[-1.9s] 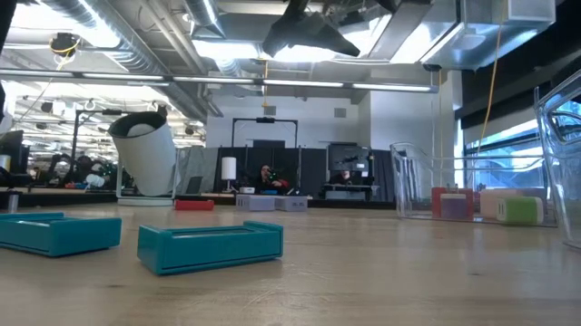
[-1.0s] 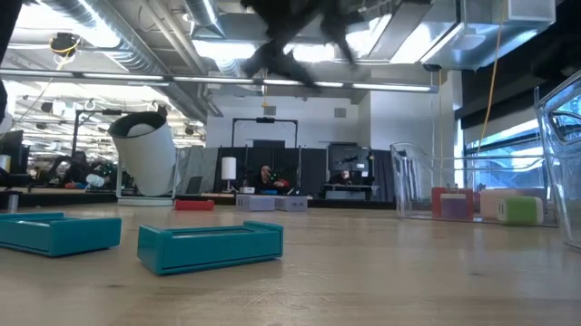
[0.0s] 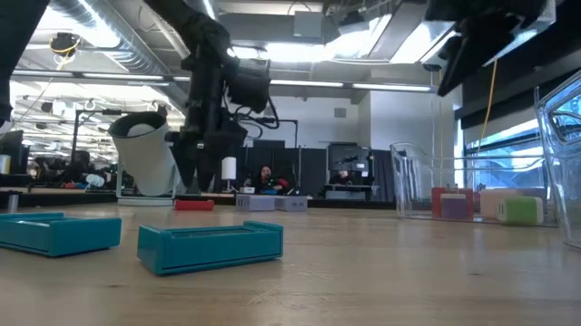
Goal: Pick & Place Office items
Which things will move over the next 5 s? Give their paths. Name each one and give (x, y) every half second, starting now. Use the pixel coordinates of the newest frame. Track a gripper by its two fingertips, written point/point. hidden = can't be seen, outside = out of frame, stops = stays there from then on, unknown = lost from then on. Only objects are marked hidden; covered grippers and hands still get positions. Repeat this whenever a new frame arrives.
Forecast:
red rectangular box: (194, 205) (194, 205) (214, 201) (276, 116) (350, 11) hidden hidden hidden hidden hidden hidden
robot's left gripper: (187, 187)/(202, 191) (173, 208)/(187, 213) (190, 211)/(197, 212) (301, 138)/(307, 132) (346, 40)/(352, 26) outside outside outside outside outside (353, 1)/outside
robot's right gripper: (452, 89)/(442, 97) (424, 93)/(420, 100) (374, 53)/(381, 70) (366, 41)/(378, 62) (361, 6)/(365, 29) outside outside outside outside outside outside

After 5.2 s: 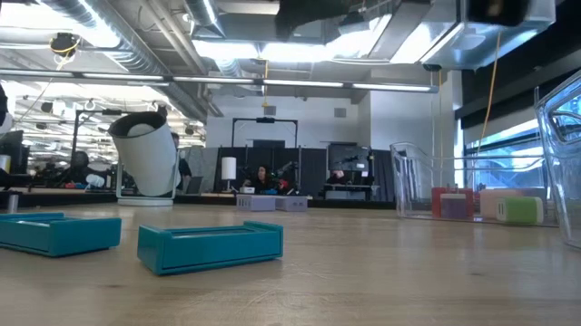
teal rectangular box: (49, 234) (49, 234) (49, 234) (49, 234) (49, 234) (49, 234) (49, 234) (49, 234) (84, 216) (215, 119) (334, 13)
robot's left gripper: (350, 10)/outside (341, 29)/outside (341, 29)/outside (342, 27)/outside (338, 34)/outside (185, 135)/(184, 114) (88, 162)/outside (96, 225)/outside (69, 244)/(2, 256) (228, 130)/(220, 123) outside

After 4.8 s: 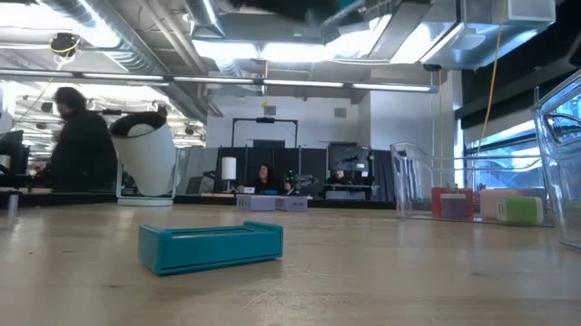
robot's left gripper: (321, 29)/(331, 19) outside outside outside outside outside outside outside outside outside outside
robot's right gripper: outside (513, 1)/(507, 43) outside outside outside outside outside outside outside outside outside

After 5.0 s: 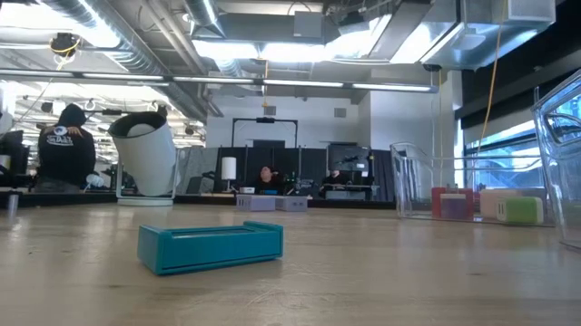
teal rectangular box: (210, 247) (210, 247) (210, 247) (210, 247) (210, 247) (210, 247) (210, 247) (209, 235) (215, 223) (226, 214) (236, 205)
robot's left gripper: outside outside outside outside outside (260, 23)/outside (210, 160)/(241, 149) (186, 223)/(208, 239) (200, 234)/(230, 247) (192, 240)/(204, 245) (203, 229)/(218, 230)

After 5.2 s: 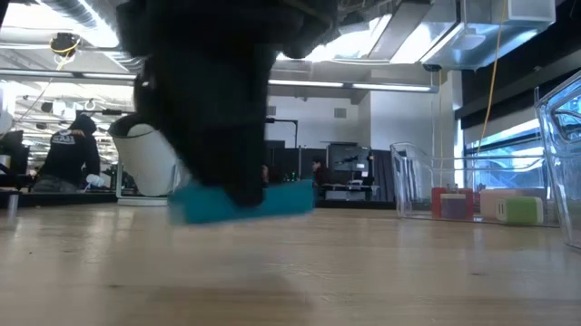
robot's left gripper: (227, 206)/(245, 202) (365, 28)/outside outside outside outside outside outside outside outside outside outside
robot's right gripper: outside outside/(570, 2) outside outside outside outside outside outside outside outside outside

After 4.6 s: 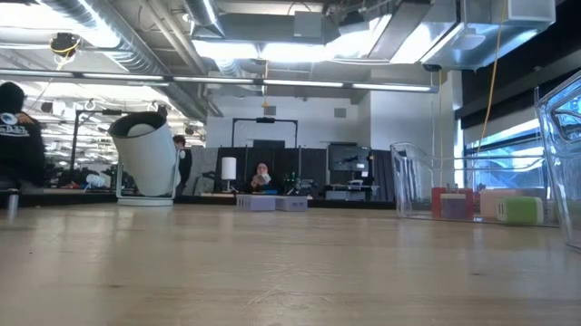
robot's left gripper: outside outside outside outside outside outside outside (266, 105)/(288, 100) (240, 170)/(261, 169) (253, 188)/(273, 185) (248, 215)/(268, 216)
robot's right gripper: outside outside outside outside outside outside outside outside/(479, 15) (418, 4)/(440, 36) (409, 22)/(430, 47) (405, 37)/(425, 59)

